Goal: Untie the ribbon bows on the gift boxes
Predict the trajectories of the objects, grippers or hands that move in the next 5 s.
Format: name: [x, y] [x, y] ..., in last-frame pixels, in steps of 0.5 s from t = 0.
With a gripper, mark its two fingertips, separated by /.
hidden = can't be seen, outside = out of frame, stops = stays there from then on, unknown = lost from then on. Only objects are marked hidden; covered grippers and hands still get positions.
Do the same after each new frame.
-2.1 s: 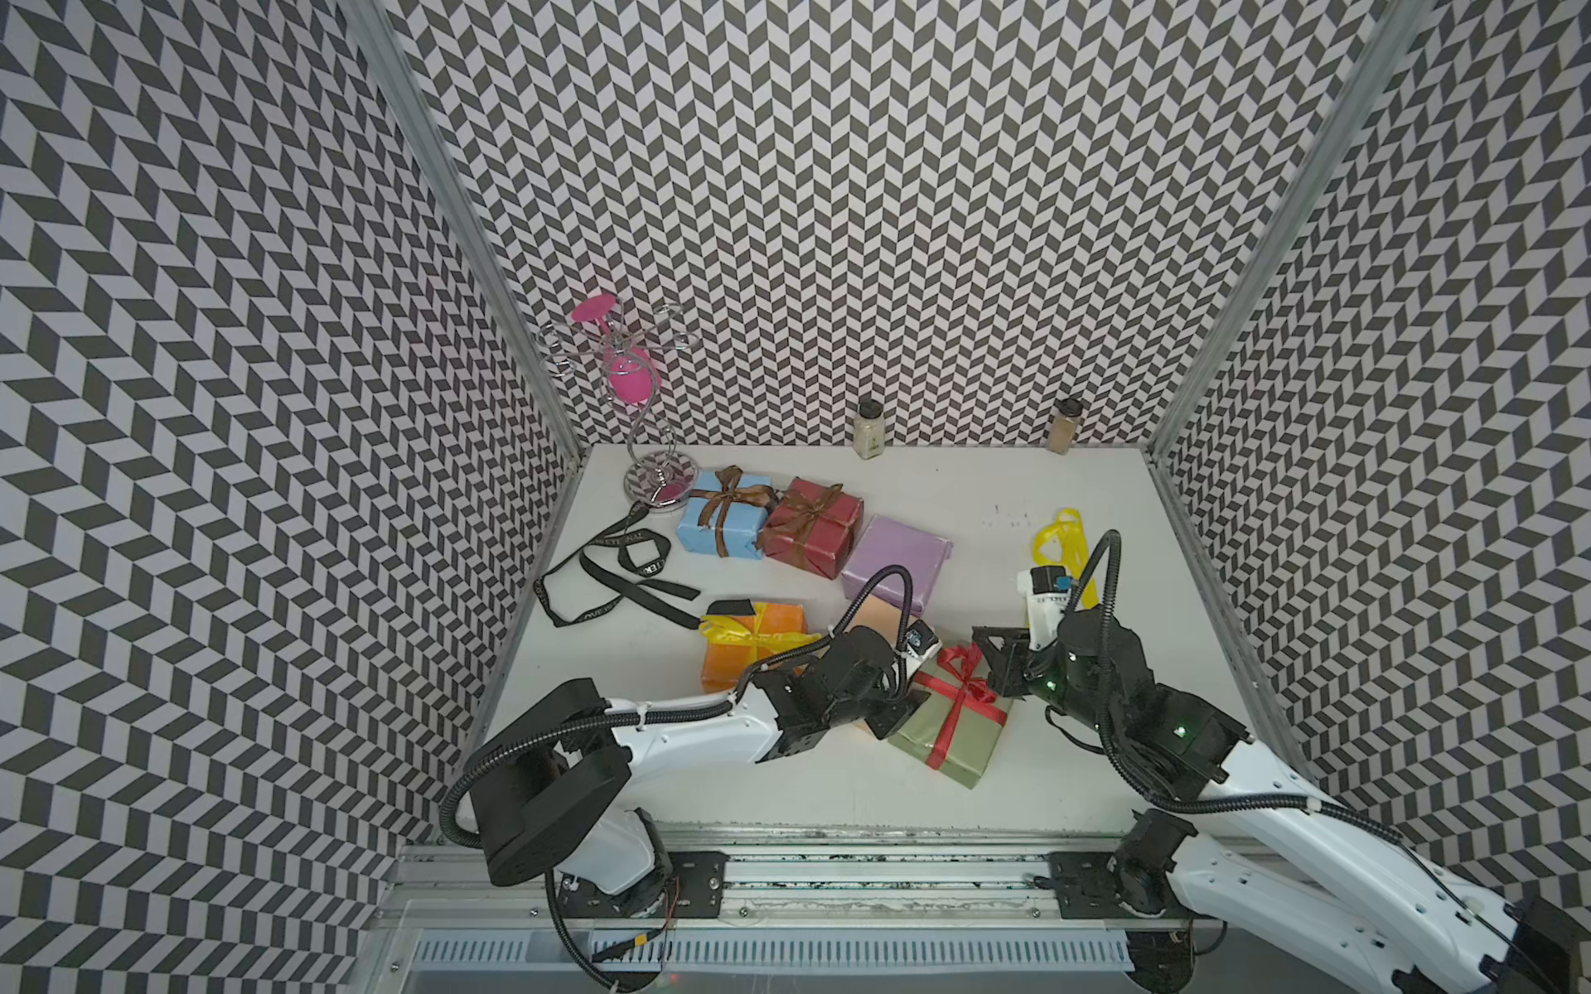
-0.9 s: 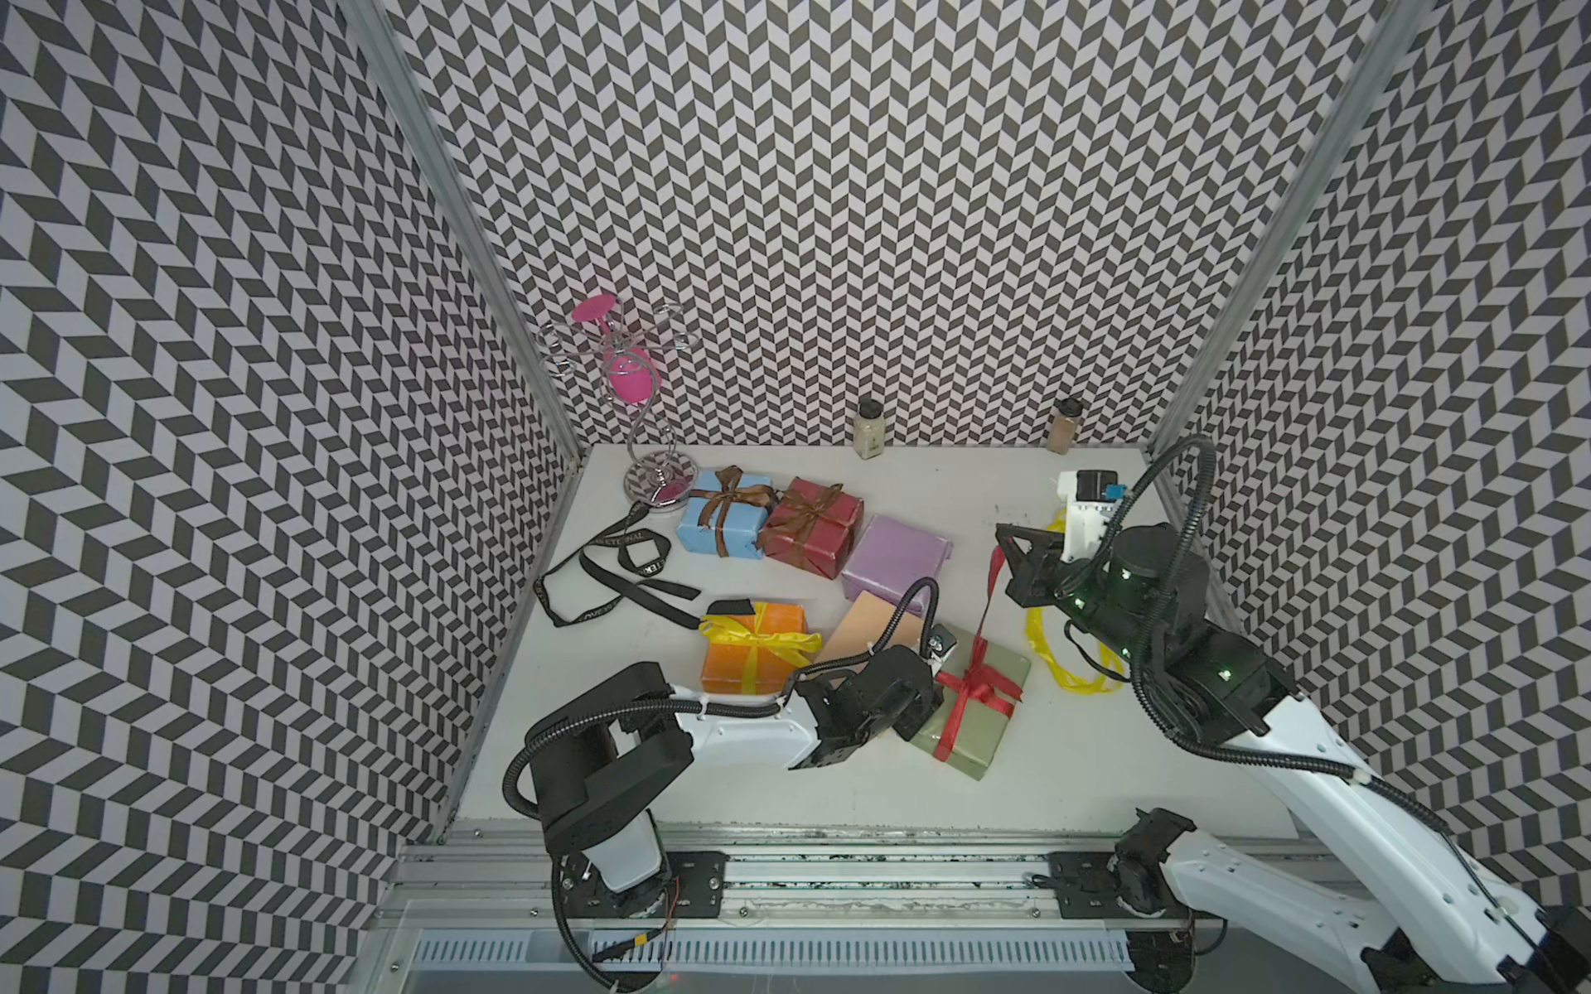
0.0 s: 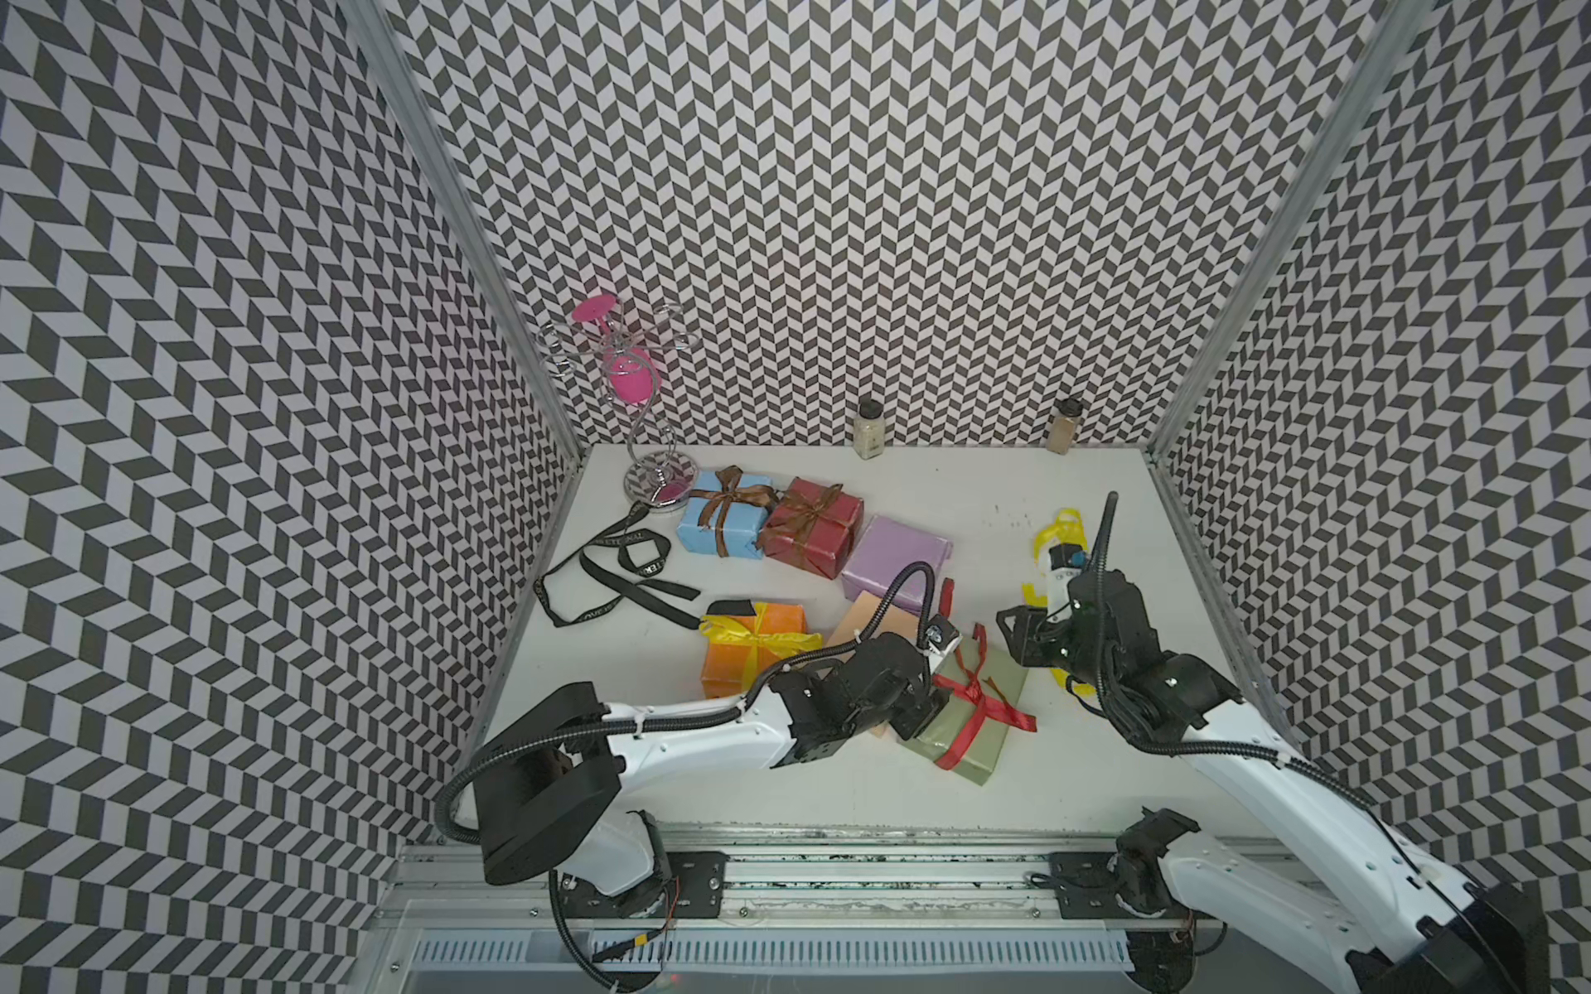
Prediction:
red ribbon: [977, 693] [977, 688] [977, 688] [952, 691] [933, 703] [935, 708] [935, 708] [930, 708] [912, 687] [902, 681] [899, 685]
left gripper: [947, 693]/[927, 728] [985, 738]/[972, 755] [992, 728]/[982, 743] [910, 724]/[904, 737] [852, 727]/[846, 739] [887, 732]/[874, 754] [923, 712]/[916, 726] [911, 708]/[906, 721] [837, 663]/[839, 674] [831, 664]/[830, 678] [874, 697]/[864, 720]
right gripper: [999, 614]/[1009, 641] [992, 656]/[1002, 678] [987, 661]/[997, 681] [984, 660]/[994, 679] [980, 659]/[990, 678] [977, 661]/[987, 678] [977, 661]/[987, 678] [975, 661]/[985, 678] [973, 661]/[985, 678] [958, 676]/[972, 694] [934, 701]/[950, 721]

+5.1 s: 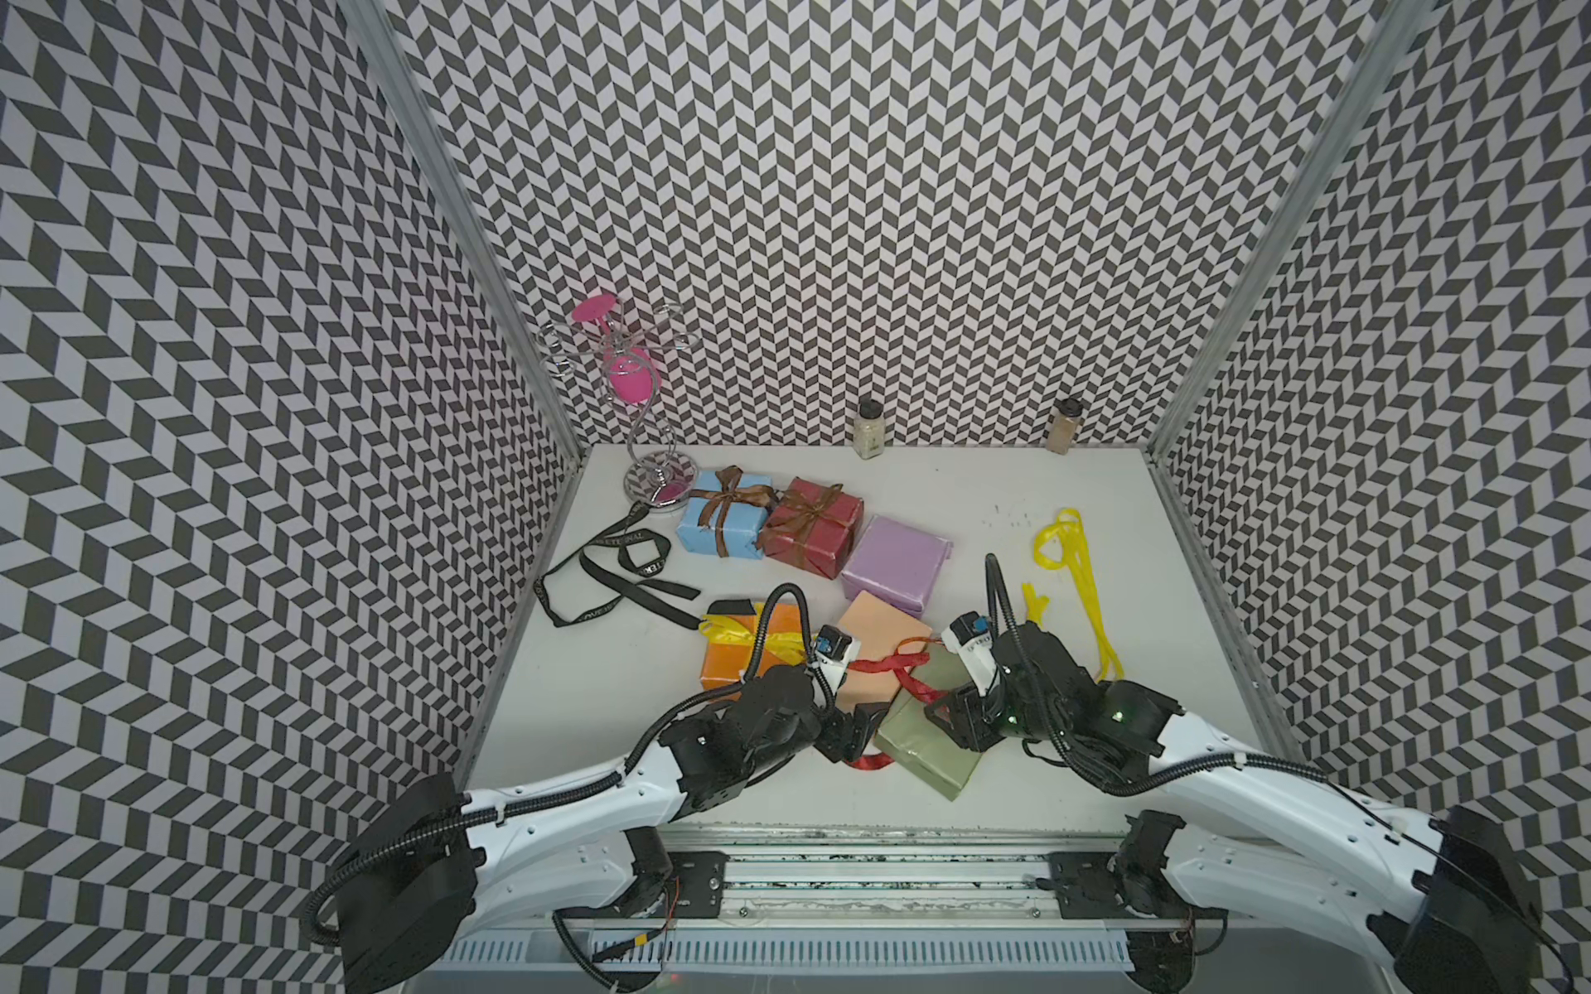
green gift box: [942, 723] [942, 723] [937, 711] [936, 704] [932, 708] [928, 706] [925, 698] [926, 696] stops
red ribbon: [897, 686] [897, 686] [897, 673] [901, 663] [895, 661] [893, 656] [896, 649] [900, 649] [905, 651] [910, 650] [921, 647]
peach gift box: [873, 656] [873, 656] [868, 646] [864, 638] [860, 636] [856, 632] stops
left gripper: [885, 706]/[873, 731] [895, 726]/[878, 753] [905, 718]/[890, 748] [911, 710]/[895, 745] [905, 728]/[887, 763] [900, 718]/[885, 753] [892, 703]/[880, 741] stops
right gripper: [927, 708]/[945, 728] [940, 706]/[952, 726] [932, 686]/[945, 711] [934, 682]/[946, 710] [930, 688]/[942, 716] [920, 688]/[935, 711] [921, 680]/[936, 706] [916, 678]/[931, 705] [913, 676]/[928, 703] [920, 658]/[932, 681] [931, 621]/[938, 634]

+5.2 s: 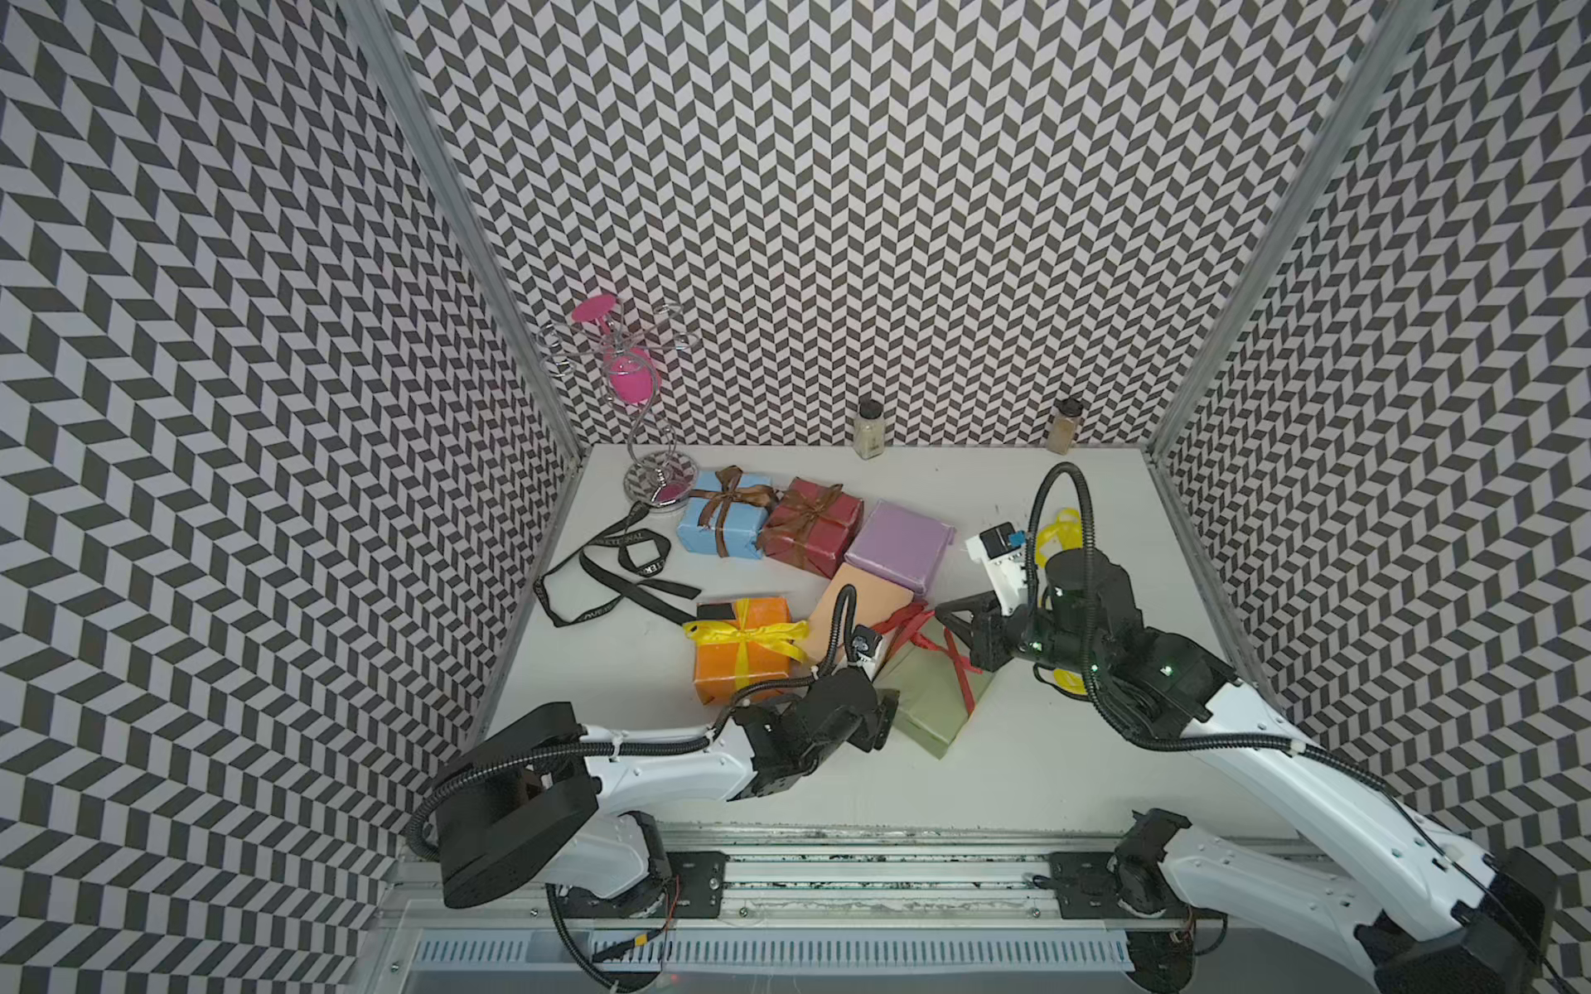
red ribbon: [925, 646] [941, 611] [957, 574] [1030, 518] [1119, 457] [1216, 450] [1128, 536] [1064, 597] [1044, 621] stops
left gripper: [900, 691]/[887, 728] [904, 689]/[891, 726] [913, 684]/[902, 722] [918, 681]/[907, 720] [922, 678]/[910, 718] [926, 678]/[914, 718] [902, 615]/[889, 654] [834, 587]/[828, 624] [761, 580]/[765, 614] [729, 576]/[738, 608] [740, 578]/[747, 611]
right gripper: [935, 609]/[940, 619] [955, 539]/[960, 549] [980, 498]/[984, 508] [1103, 399]/[1108, 410] [1250, 283]/[1255, 296] [1407, 209]/[1398, 220] [1245, 294]/[1237, 309] [1070, 408]/[1070, 433] [945, 525]/[956, 551] [863, 640]/[882, 651] [813, 686]/[831, 686]

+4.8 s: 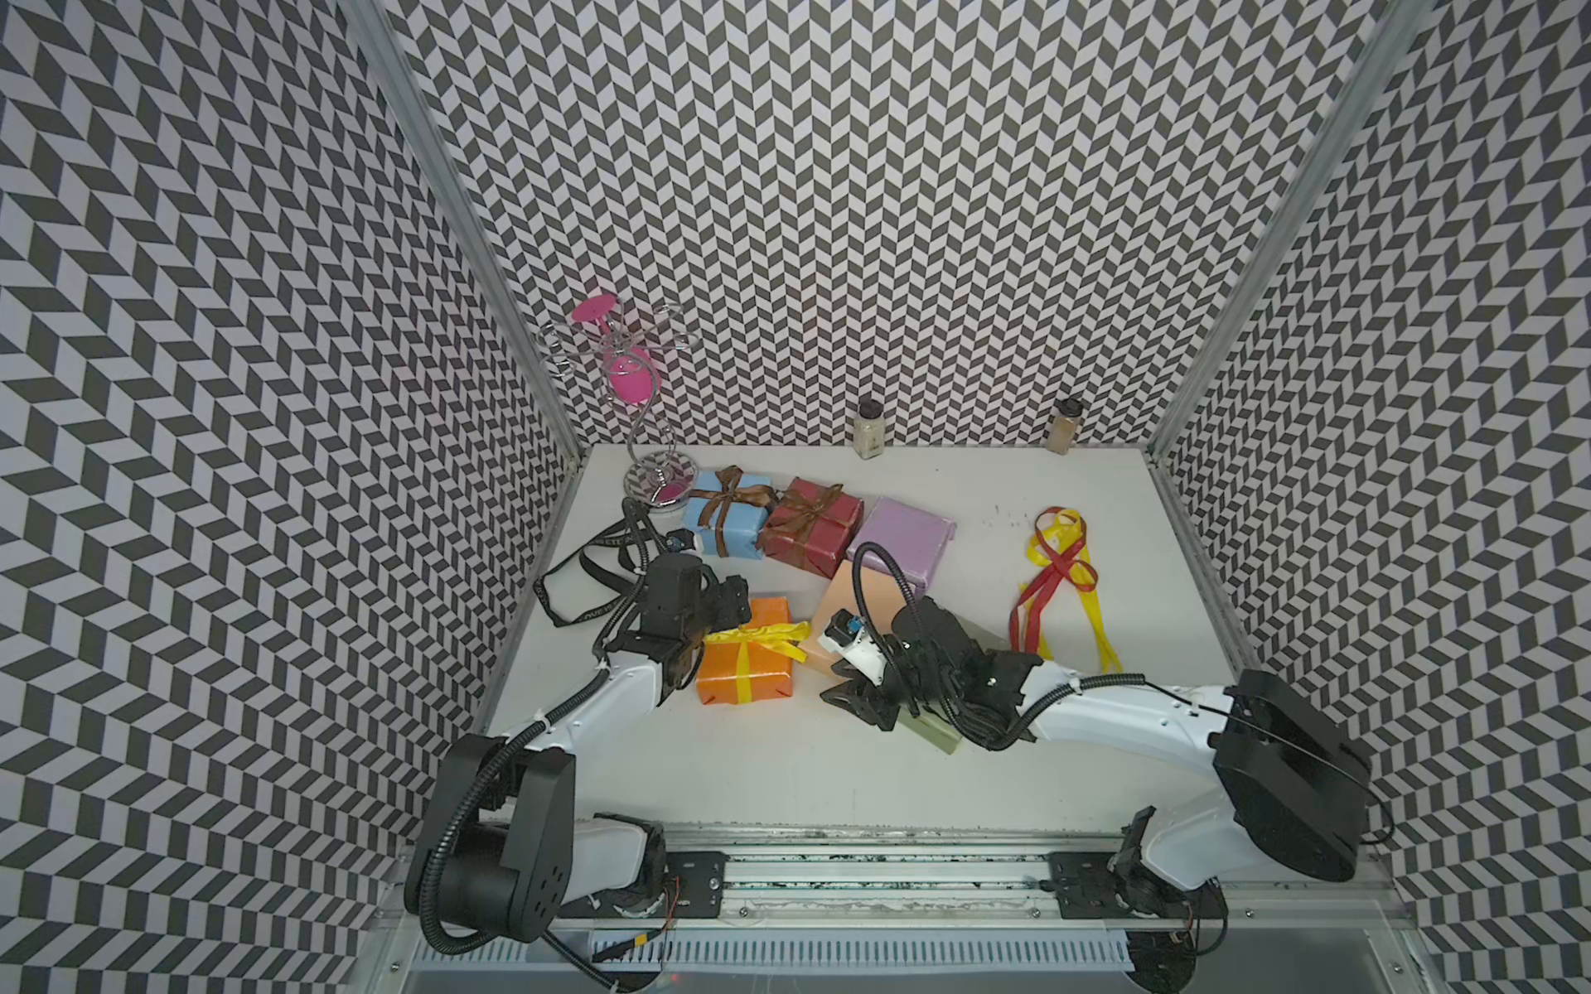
green gift box: [942, 676] [942, 676] [942, 676] [942, 676] [942, 676] [942, 676] [942, 676] [942, 676] [962, 678] [981, 674] [985, 673]
peach gift box: [858, 624] [860, 624] [863, 624] [863, 624] [863, 624] [863, 624] [864, 626] [865, 628] [872, 638] [885, 645] [887, 646]
orange gift box: [743, 651] [743, 651] [743, 651] [748, 649] [748, 649] [749, 650] [751, 652] [752, 655] [769, 669] [789, 669] [795, 668]
yellow ribbon: [748, 641] [748, 641] [748, 641] [751, 641] [751, 641] [752, 642] [755, 644] [757, 645] [776, 655] [795, 652] [800, 651]
left gripper: [738, 579]/[746, 611] [743, 577]/[748, 611] [743, 579]/[748, 611] [744, 578]/[749, 611] [746, 577]/[751, 611] [747, 577]/[751, 612] [748, 578]/[753, 613] [750, 579]/[755, 613] [769, 592]/[774, 629] [775, 639]/[780, 676] [786, 663]/[788, 703]
right gripper: [823, 693]/[840, 691] [798, 676]/[818, 678] [788, 678]/[808, 686] [788, 673]/[808, 689] [795, 667]/[814, 691] [797, 665]/[814, 689] [800, 662]/[815, 683] [804, 660]/[817, 678] [814, 636]/[822, 647] [832, 625]/[839, 635] [835, 624]/[843, 634]

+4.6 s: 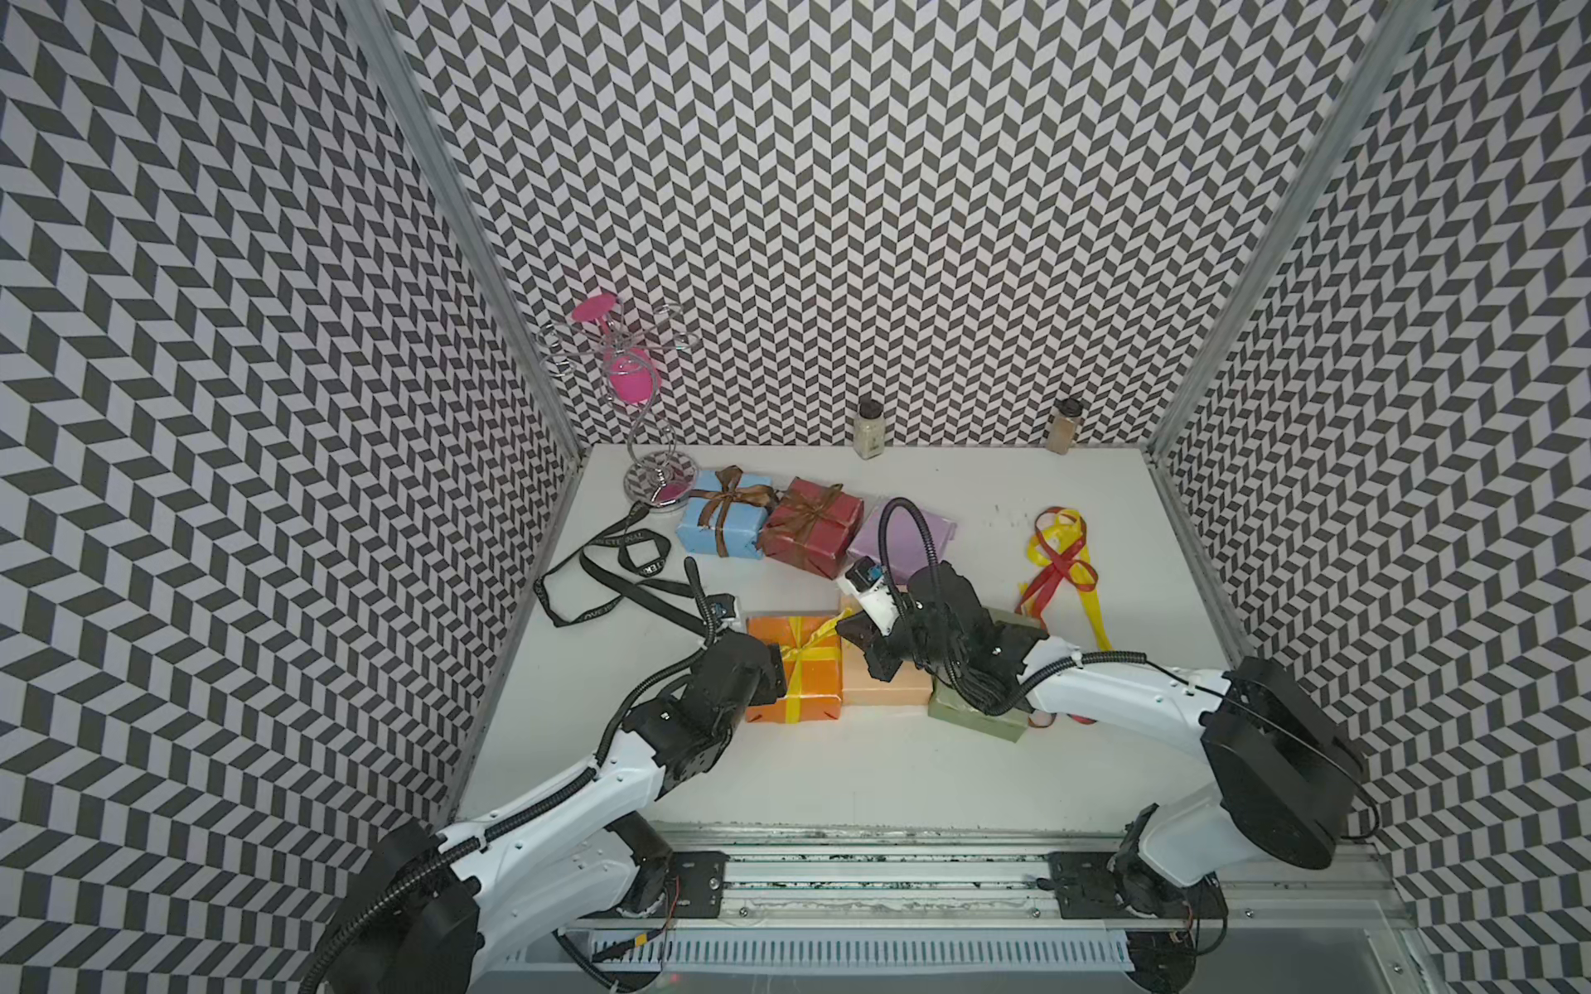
yellow ribbon: [798, 651] [800, 651] [798, 651] [801, 645] [812, 635] [828, 619] [828, 654] stops
left gripper: [776, 649]/[781, 686] [784, 666]/[787, 705] [778, 675]/[781, 715] [783, 666]/[786, 708] [783, 666]/[786, 708] [783, 666]/[786, 708] [783, 668]/[786, 710] [794, 663]/[791, 706] [805, 668]/[798, 711] [808, 667]/[800, 711] [829, 664]/[815, 708]
right gripper: [835, 624]/[843, 634] [835, 624]/[843, 634] [835, 623]/[843, 633] [838, 615]/[845, 625] [881, 561]/[886, 569] [927, 519]/[932, 527] [903, 548]/[919, 568] [870, 583]/[892, 601] [843, 601]/[865, 616] [861, 561]/[881, 577] [872, 543]/[900, 541]

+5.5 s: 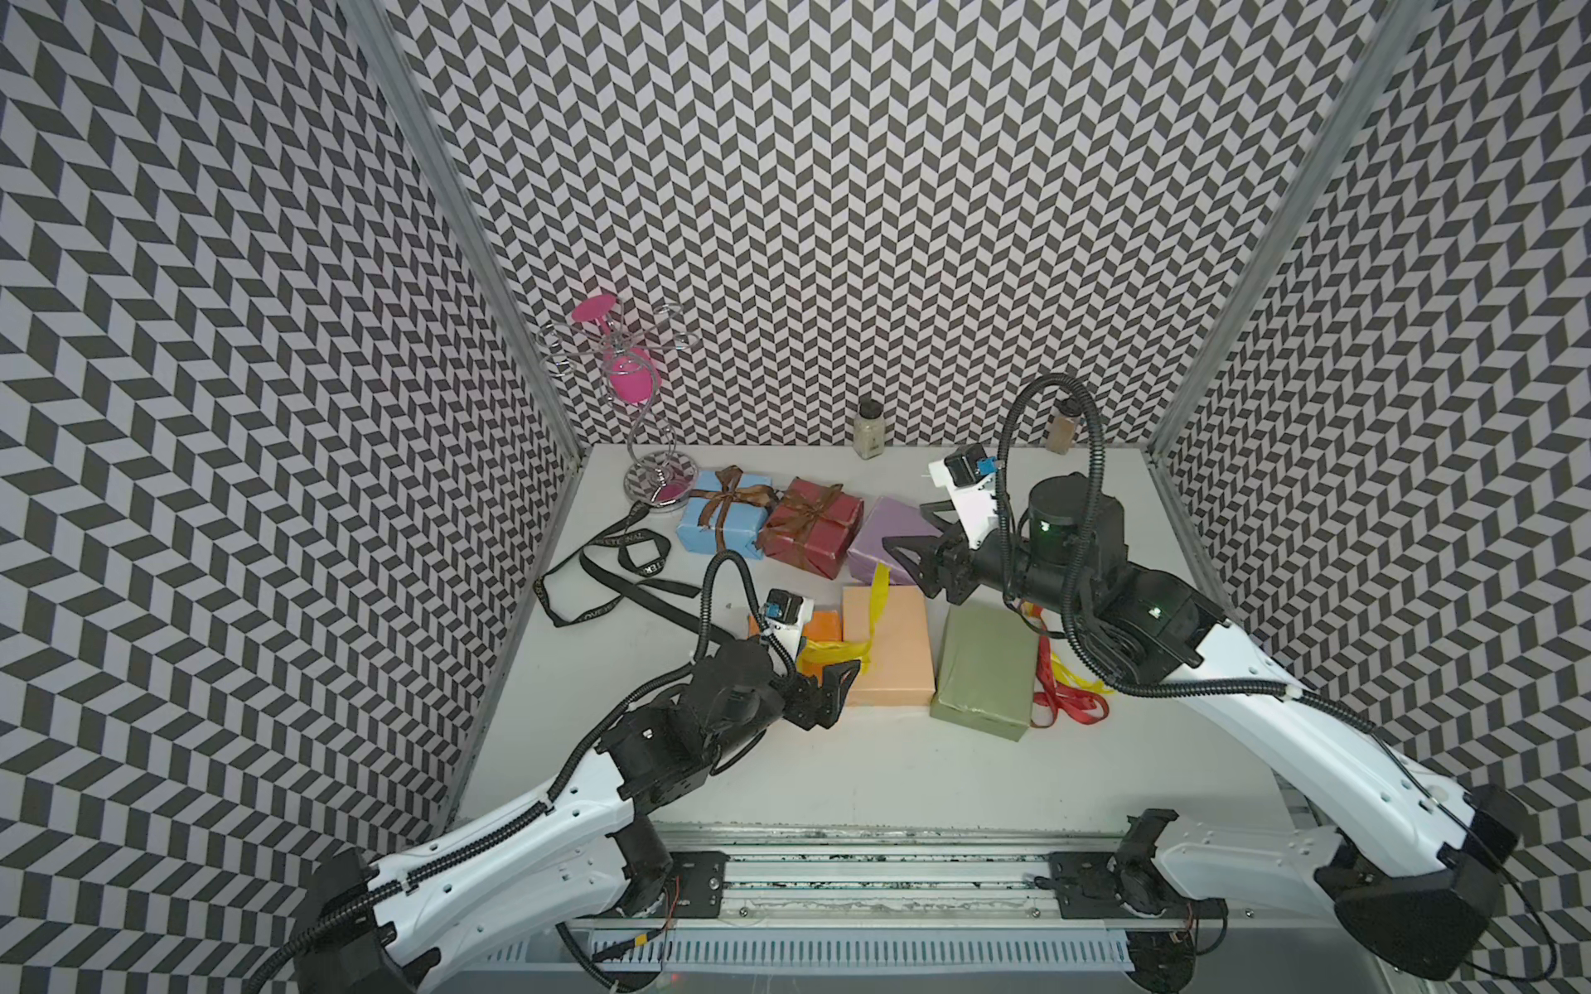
left gripper: [860, 661]/[838, 703] [890, 624]/[865, 666] [868, 611]/[858, 649] [897, 597]/[887, 625] [886, 605]/[874, 634] [818, 646]/[803, 688] [813, 670]/[804, 713] [813, 667]/[809, 709] [814, 665]/[812, 704] [808, 671]/[805, 706] [818, 733]/[808, 750]
right gripper: [883, 542]/[922, 509] [878, 562]/[912, 529] [900, 542]/[935, 514] [925, 526]/[963, 500] [921, 539]/[957, 518] [875, 593]/[902, 581] [843, 615]/[865, 605] [834, 620]/[854, 611] [828, 617]/[847, 610] [815, 621]/[833, 616] [810, 616]/[828, 614]

